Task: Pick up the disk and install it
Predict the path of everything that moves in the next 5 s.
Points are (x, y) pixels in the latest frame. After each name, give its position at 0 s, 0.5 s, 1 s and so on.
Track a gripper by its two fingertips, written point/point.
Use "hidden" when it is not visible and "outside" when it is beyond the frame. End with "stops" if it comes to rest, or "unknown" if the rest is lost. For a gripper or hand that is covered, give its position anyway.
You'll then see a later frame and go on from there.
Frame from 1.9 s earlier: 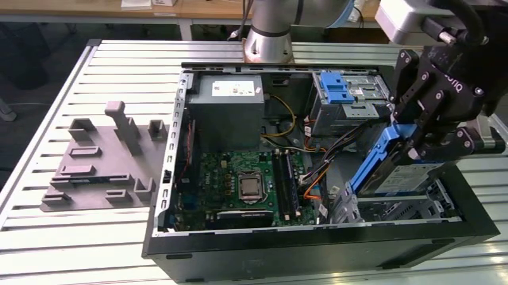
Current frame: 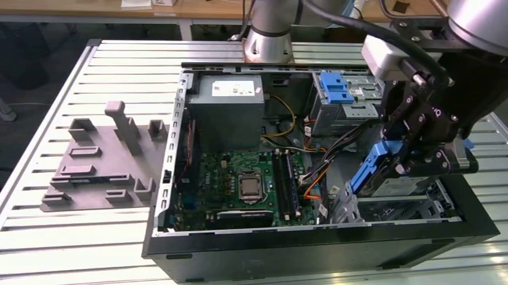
hard disk in blue caddy: (403, 170) (402, 172) (400, 173) (399, 175) (387, 190) (379, 199) stops
gripper: (382, 153)/(390, 171) (379, 157)/(387, 174) (377, 160)/(384, 177) (377, 160)/(384, 178) (377, 160)/(384, 178) (374, 160)/(384, 182) (373, 166)/(380, 183) (375, 174)/(376, 176) stops

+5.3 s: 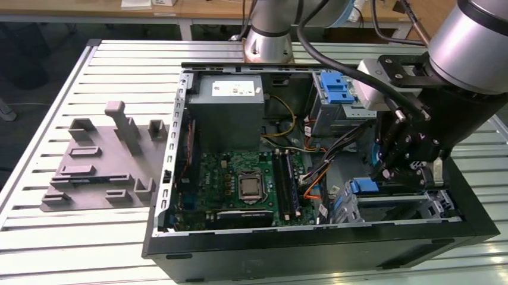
gripper: (378, 175)/(378, 175) (386, 174)/(386, 175) (393, 174)/(393, 175) (397, 170)/(397, 171) (406, 168)/(406, 168) (414, 165)/(415, 165) (417, 160)/(417, 160) (416, 155)/(416, 156) (413, 153)/(413, 153) (412, 153)/(412, 153) (407, 148)/(410, 154)

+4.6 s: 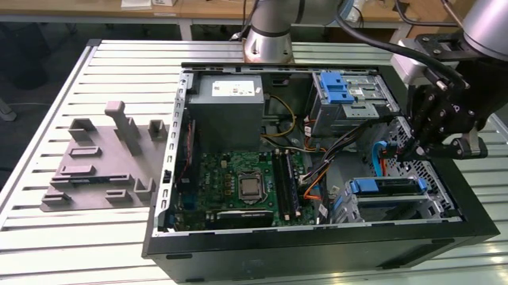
gripper: (411, 152)/(411, 153) (407, 148)/(409, 153) (404, 147)/(408, 155) (405, 151)/(410, 159) (406, 153)/(408, 157) (403, 155)/(405, 159) (404, 164)/(406, 167) (405, 166)/(407, 170) stops

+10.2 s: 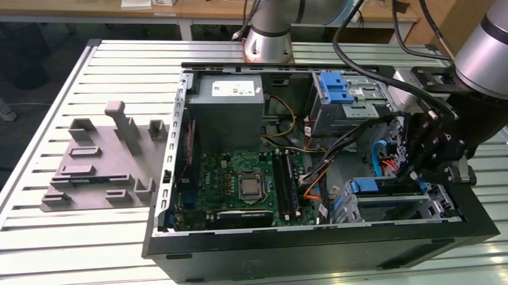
gripper: (404, 175)/(405, 178) (403, 175)/(405, 178) (405, 170)/(408, 178) (407, 168)/(411, 175) (409, 171)/(409, 172) (409, 171)/(409, 171) (409, 171)/(410, 171) (408, 171)/(408, 171) (404, 171)/(404, 171) (399, 171)/(399, 172) (403, 165)/(403, 166)

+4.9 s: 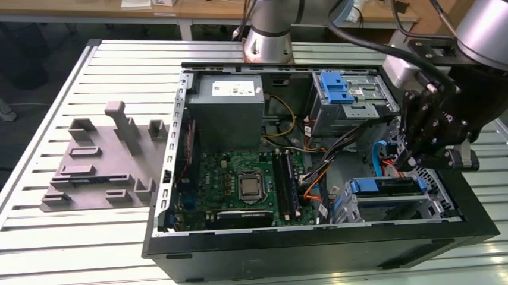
gripper: (402, 167)/(402, 167) (400, 164)/(401, 165) (396, 163)/(396, 164) (398, 157)/(398, 158) (398, 151)/(398, 151) (395, 142)/(395, 142) (392, 138)/(393, 138) (391, 137)/(393, 141) (390, 139)/(392, 143) (388, 139)/(392, 146) (387, 141)/(391, 149)

